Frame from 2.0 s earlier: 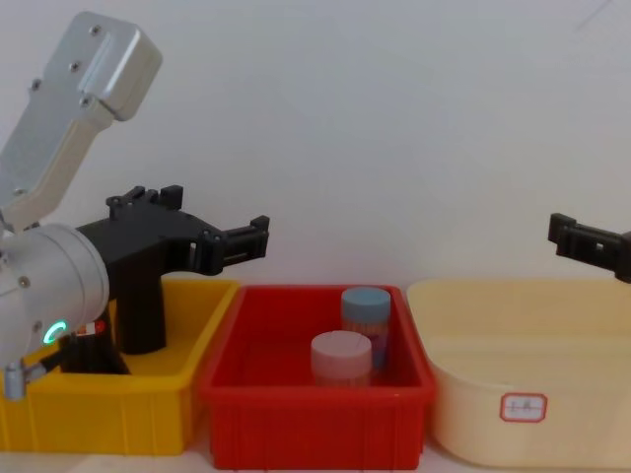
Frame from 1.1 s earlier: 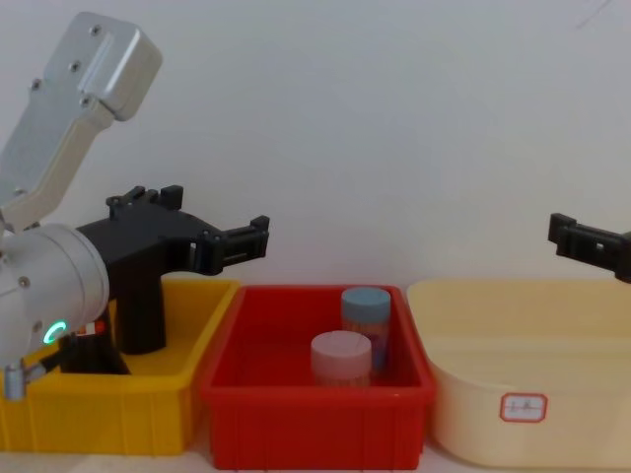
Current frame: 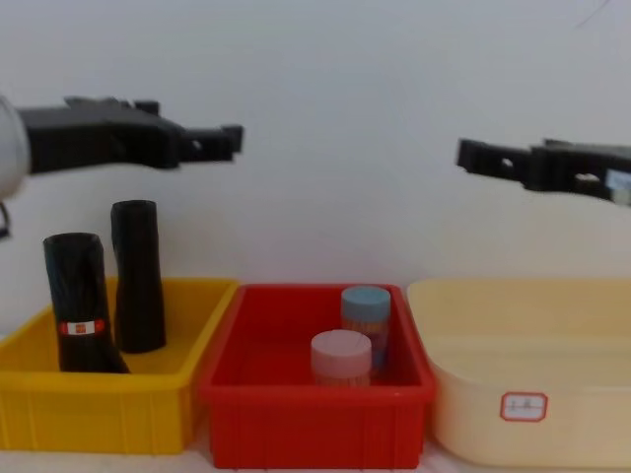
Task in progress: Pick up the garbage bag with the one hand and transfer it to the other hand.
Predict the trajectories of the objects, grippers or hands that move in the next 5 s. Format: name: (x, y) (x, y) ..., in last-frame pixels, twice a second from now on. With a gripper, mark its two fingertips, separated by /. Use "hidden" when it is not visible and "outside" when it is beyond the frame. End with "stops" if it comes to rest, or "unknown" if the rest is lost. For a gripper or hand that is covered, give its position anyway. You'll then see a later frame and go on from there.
left gripper: (235, 140)/(150, 112) (102, 78)/(26, 57) (37, 121)/(0, 101) (31, 207)/(0, 181) (55, 239)/(0, 220) (78, 262)/(16, 246) (113, 277)/(60, 255) (137, 293)/(96, 263) (143, 299)/(107, 266) stops
right gripper: (464, 155)/(550, 151) (367, 109)/(436, 106) (321, 140)/(384, 135) (304, 192)/(360, 185) (298, 226)/(351, 218) (293, 250)/(345, 241) (294, 264)/(346, 254) (296, 276)/(349, 265) (292, 293)/(344, 282) (300, 324)/(349, 311) (307, 350)/(355, 334)

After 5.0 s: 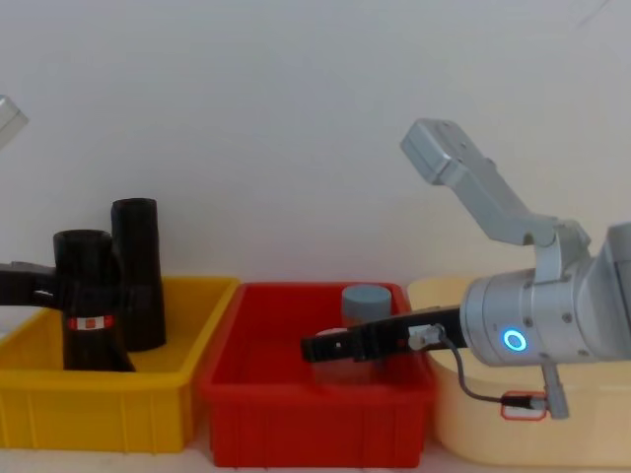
black garbage bag roll with red label: (90, 313) (91, 314) (96, 315) (97, 310) (110, 256) (137, 139) (165, 22) (246, 3) (341, 69) (399, 113) (411, 121)
toothpick jar with pink lid: (341, 375) (341, 375) (339, 375) (338, 372) (358, 325) (408, 219) (458, 114) (565, 149) (599, 229) (606, 264) (581, 298)
left gripper: (143, 299)/(107, 266) (140, 297)/(109, 267) (130, 290)/(114, 273) (130, 285)/(116, 268) (139, 231)/(127, 218) (163, 115)/(150, 109) (187, 0)/(174, 0) (274, 0)/(259, 0) (369, 11)/(352, 9) (428, 67)/(411, 65) (440, 76)/(423, 74)
right gripper: (307, 350)/(355, 334) (303, 353)/(346, 338) (307, 351)/(330, 341) (306, 347)/(329, 337) (327, 295)/(350, 287) (379, 180)/(400, 176) (431, 65)/(451, 64) (535, 104)/(555, 102) (571, 188)/(590, 185) (580, 223)/(598, 220) (576, 228)/(611, 222)

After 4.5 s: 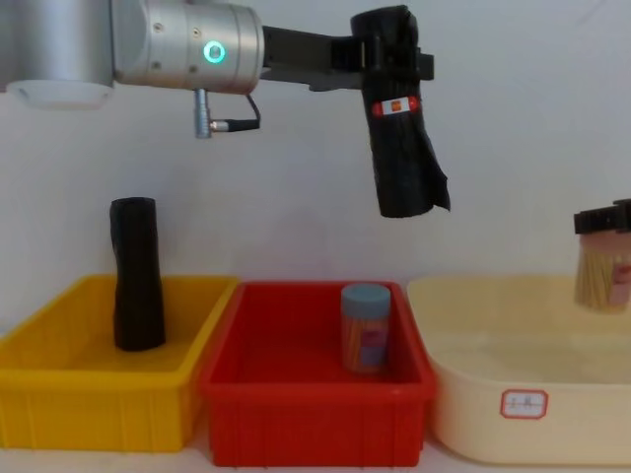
black garbage bag roll with red label: (399, 113) (411, 121) (424, 129) (439, 140) (452, 152) (461, 161) (459, 171) (446, 179) (446, 177) (451, 173) (456, 173)
toothpick jar with pink lid: (606, 264) (581, 298) (555, 332) (550, 339) stops
left gripper: (428, 67)/(411, 65) (440, 76)/(423, 74) (453, 85)/(435, 84) (469, 96)/(450, 95) (484, 109)/(465, 108) (495, 117)/(475, 116) (495, 129)/(475, 128) (480, 137)/(460, 136) (480, 135)/(460, 134) (484, 132)/(465, 131) (490, 131)/(471, 130)
right gripper: (580, 223)/(598, 220) (576, 228)/(611, 222) (572, 233)/(623, 225) (547, 210)/(605, 201) (506, 191)/(577, 179) (477, 184)/(532, 169) (409, 188)/(473, 177) (446, 178)/(498, 167) (442, 189)/(515, 176) (447, 191)/(520, 176) (439, 198)/(501, 186)

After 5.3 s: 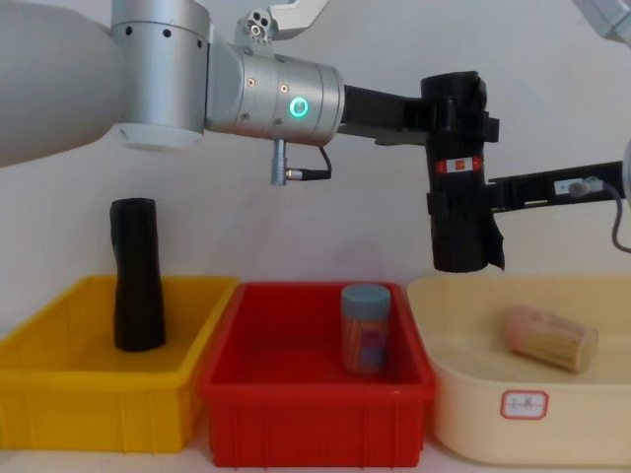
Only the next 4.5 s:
black garbage bag roll with red label: (459, 172) (459, 170) (460, 169) (456, 169) (455, 170) (494, 172) (566, 201) (613, 265) hidden hidden
left gripper: (494, 130)/(474, 129) (494, 128)/(474, 128) (495, 127)/(475, 127) (495, 127)/(475, 127) (508, 124)/(452, 131) (513, 122)/(445, 134) stops
right gripper: (432, 203)/(483, 191) (411, 204)/(461, 193) (403, 206)/(454, 195) (409, 205)/(434, 199) (408, 206)/(433, 200) (448, 207)/(472, 201) (522, 220)/(545, 214) (586, 243)/(609, 237) (622, 262)/(629, 253) outside

